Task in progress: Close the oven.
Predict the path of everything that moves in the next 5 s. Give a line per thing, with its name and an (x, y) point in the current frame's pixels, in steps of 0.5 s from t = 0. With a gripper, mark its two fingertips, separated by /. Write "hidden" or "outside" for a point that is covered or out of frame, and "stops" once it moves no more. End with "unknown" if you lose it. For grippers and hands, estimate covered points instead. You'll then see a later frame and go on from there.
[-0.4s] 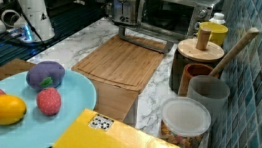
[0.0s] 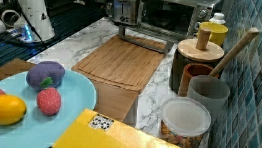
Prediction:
toaster oven door: (147, 37) (147, 37) (147, 37) (147, 37) (147, 37) (147, 37) (147, 37) (147, 37) (147, 37) (149, 34) (152, 29)
robot gripper: outside outside outside (130, 24)/(136, 21) (134, 29)/(140, 28) (136, 33)/(144, 35) (137, 36)/(144, 37) (138, 39)/(144, 40) (138, 40)/(144, 41) (140, 37)/(145, 37) (143, 30)/(147, 31)

